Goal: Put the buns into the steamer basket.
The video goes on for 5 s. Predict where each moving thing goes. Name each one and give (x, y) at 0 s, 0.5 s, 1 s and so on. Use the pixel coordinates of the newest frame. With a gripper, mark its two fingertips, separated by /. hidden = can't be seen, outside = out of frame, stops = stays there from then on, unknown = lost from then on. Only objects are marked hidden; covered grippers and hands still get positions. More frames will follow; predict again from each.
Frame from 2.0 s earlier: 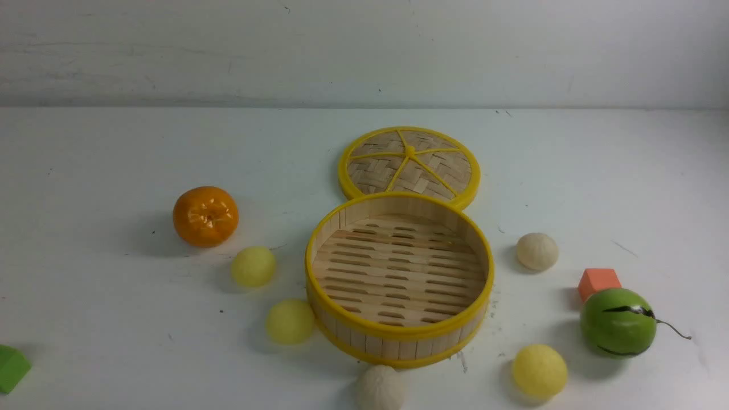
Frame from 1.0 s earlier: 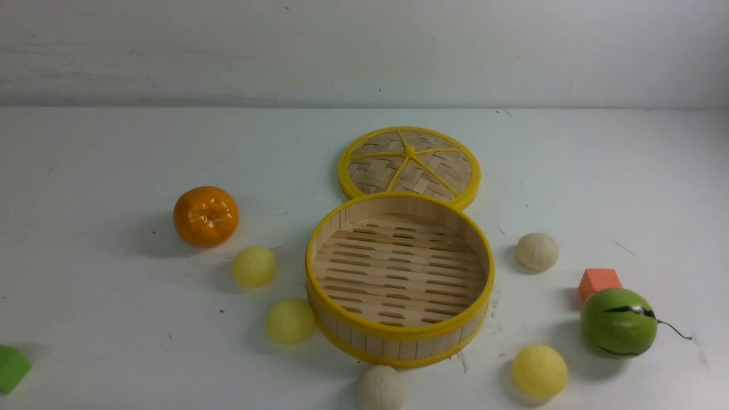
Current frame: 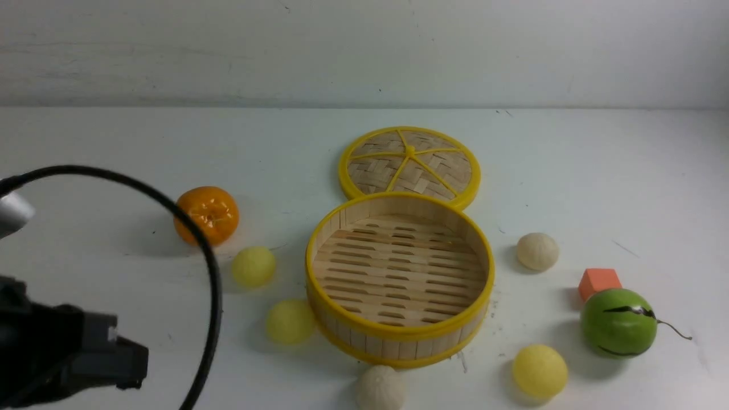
yellow bun: (254, 268) (254, 268) (254, 268) (254, 268) (254, 268) (254, 268) (256, 268) (256, 268) (254, 270) (305, 256) (357, 242)
robot's left gripper: (136, 362)/(139, 361) (255, 269)/(255, 269) (249, 242)/(261, 243) (253, 260)/(273, 263) (252, 251)/(273, 254) (246, 258)/(266, 260) (249, 244)/(269, 246) (254, 252)/(274, 254) (262, 258)/(262, 258) (306, 172)/(306, 172) (380, 219)/(382, 219)

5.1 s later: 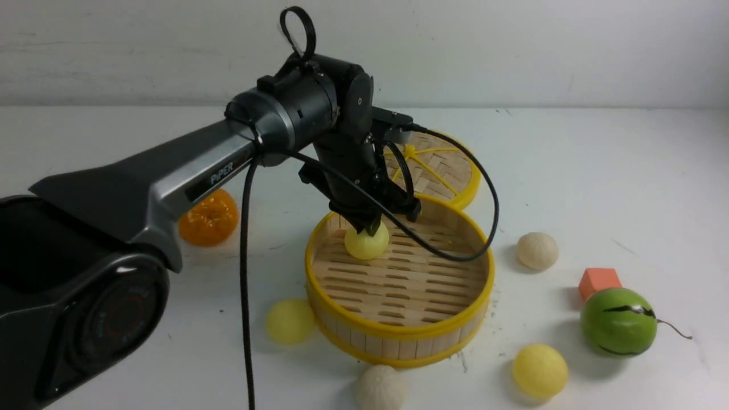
yellow bun: (290, 322) (290, 322) (290, 322) (290, 322) (289, 323) (286, 329) (328, 300) (361, 277) hidden hidden hidden
robot's left gripper: (379, 223)/(386, 225) (347, 172)/(372, 178) (285, 307)/(292, 310) (281, 295)/(305, 307) (295, 297)/(316, 309) (300, 313)/(301, 313) (345, 228)/(345, 228) (379, 262)/(379, 262) (358, 227)/(394, 240) (380, 348)/(380, 348) (387, 379)/(422, 401)

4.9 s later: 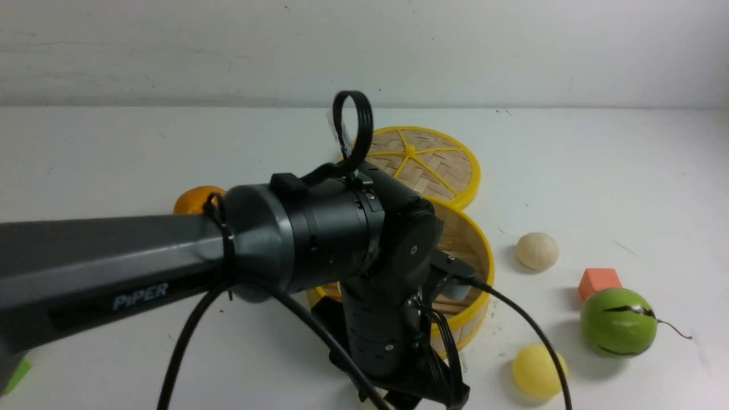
white bun: (380, 389) (378, 391) (382, 391) (386, 387) (397, 340) (408, 293) stops
robot's left gripper: (391, 386)/(425, 406) (379, 370)/(411, 389) (387, 376)/(415, 391) (397, 391)/(397, 391) (416, 258)/(417, 258) (421, 280)/(424, 281) (411, 260)/(442, 275) (399, 191)/(400, 192) (273, 319)/(273, 319) (159, 401)/(159, 401) (159, 404)/(159, 404)

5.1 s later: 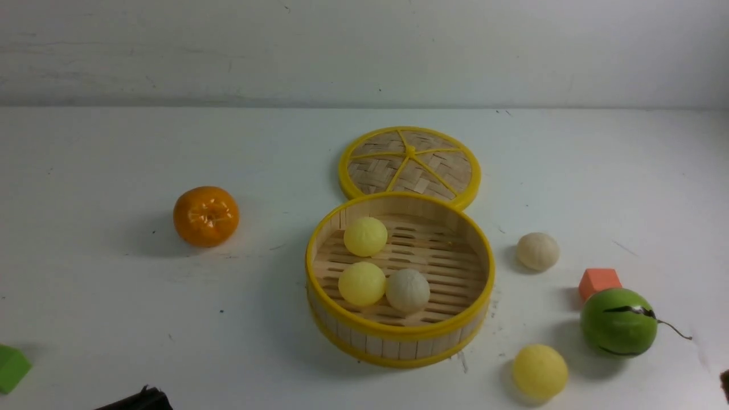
yellow bun: (539, 371) (539, 371) (539, 371) (539, 371) (532, 356) (480, 256) (415, 235) (418, 240) stops
robot's right gripper: outside (558, 358)/(585, 351) (523, 370)/(550, 363) (522, 372)/(548, 365) (535, 366)/(540, 364) (468, 237)/(471, 236) (411, 231)/(414, 230) (399, 227)/(431, 220) (544, 168)/(571, 163) (534, 244)/(557, 244) (524, 251)/(549, 250)

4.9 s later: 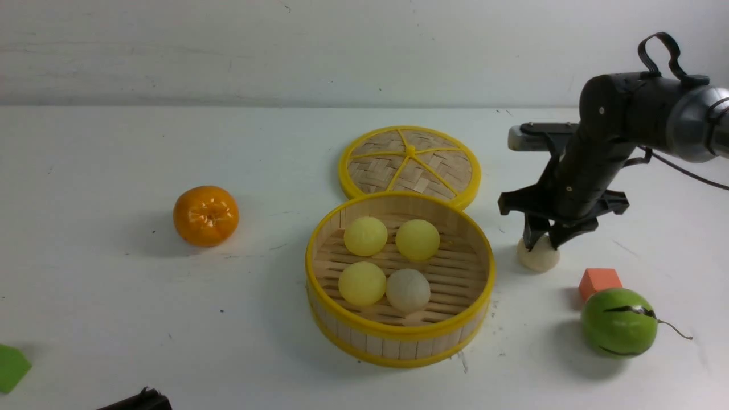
white bun: (539, 252) (538, 252) (525, 227) (455, 252) (453, 268) stops
robot's right gripper: (524, 245)/(549, 244) (529, 249)/(542, 248) (517, 208)/(519, 208) (451, 251)/(454, 250) (438, 264)/(475, 258) (528, 162)/(553, 160) outside outside outside outside outside

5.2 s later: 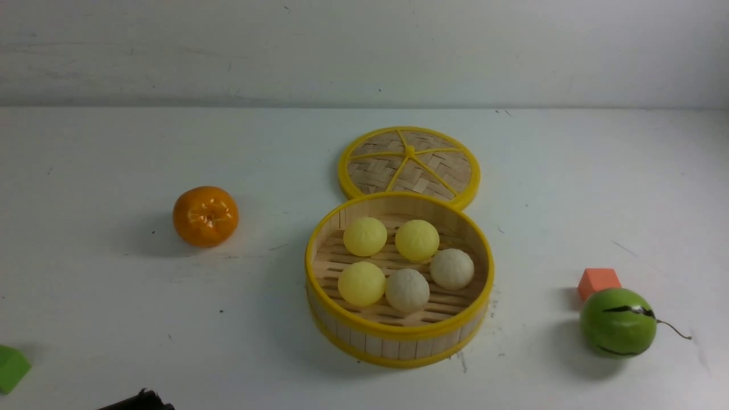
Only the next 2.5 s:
robot's left gripper: (155, 406)/outside (155, 406)/outside (95, 376)/(105, 381) outside stops

